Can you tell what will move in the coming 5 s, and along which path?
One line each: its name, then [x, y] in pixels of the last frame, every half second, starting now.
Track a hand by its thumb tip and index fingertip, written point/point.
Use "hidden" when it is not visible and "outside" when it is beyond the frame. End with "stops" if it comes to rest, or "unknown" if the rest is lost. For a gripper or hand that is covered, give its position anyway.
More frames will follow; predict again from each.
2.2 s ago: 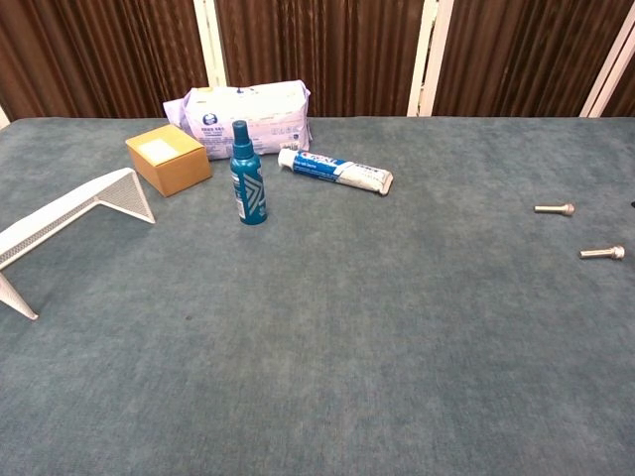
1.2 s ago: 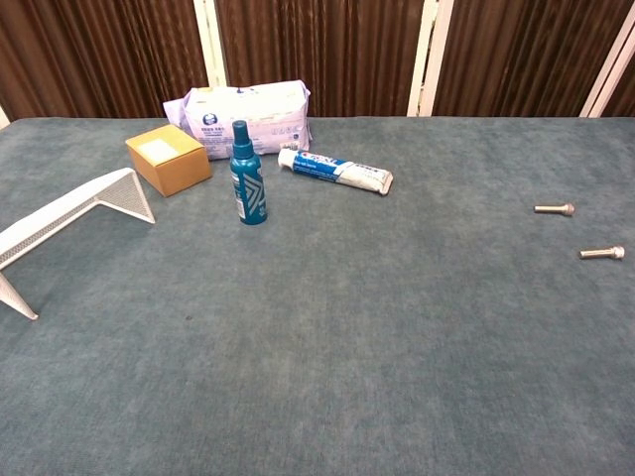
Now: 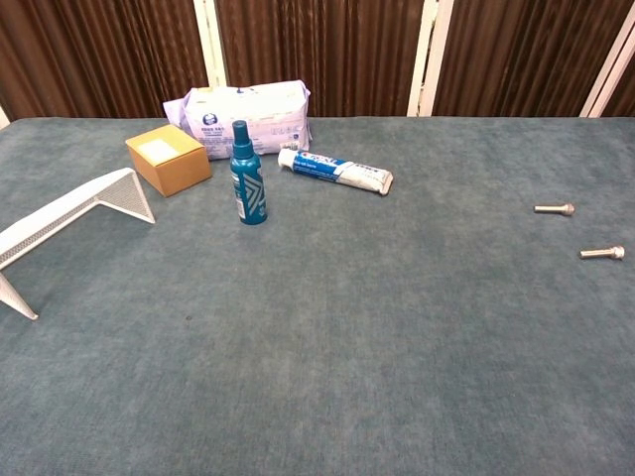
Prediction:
five-fingered robot hand: outside [601, 225]/[583, 207] [598, 252]/[582, 237] [593, 261]/[581, 249] [588, 262]/[580, 251] [588, 262]/[581, 252] [590, 262]/[583, 252] [590, 262]/[583, 254] [590, 256]/[585, 248] [600, 246]/[597, 237] [605, 242]/[602, 233]

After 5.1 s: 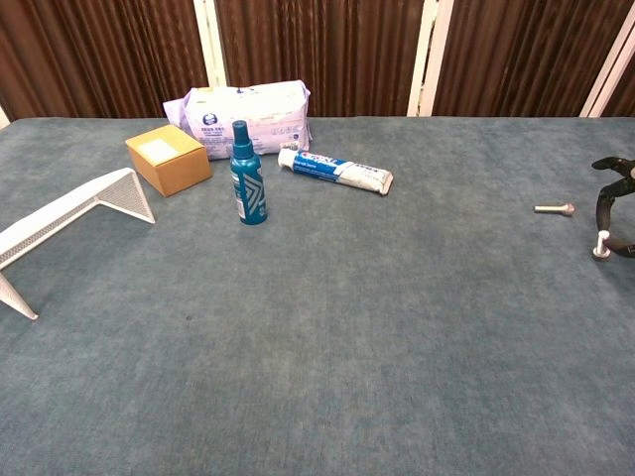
five-fingered robot hand: [606, 242]/[603, 232] [613, 238]/[611, 228] [617, 236]/[612, 224] [628, 204]/[620, 186] [592, 165]/[583, 150] [558, 194]/[550, 181] [545, 210]/[536, 199] [538, 215]/[529, 205] stops

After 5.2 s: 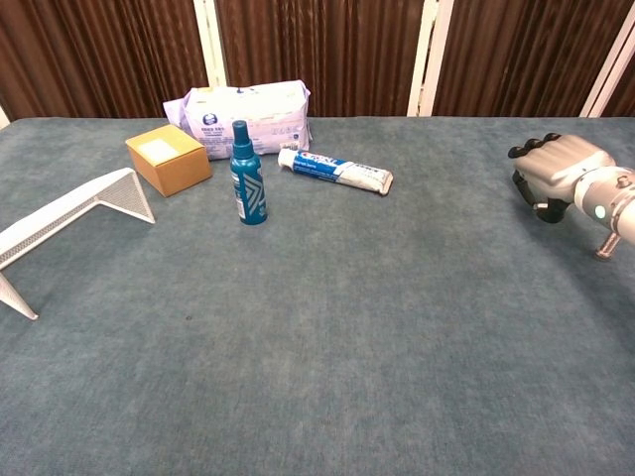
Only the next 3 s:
five-fingered robot hand: [538, 211]/[534, 203] [542, 200]/[539, 190] [555, 193]/[552, 184] [558, 195]/[555, 185] [554, 188]/[544, 159] [550, 177]/[529, 121] outside

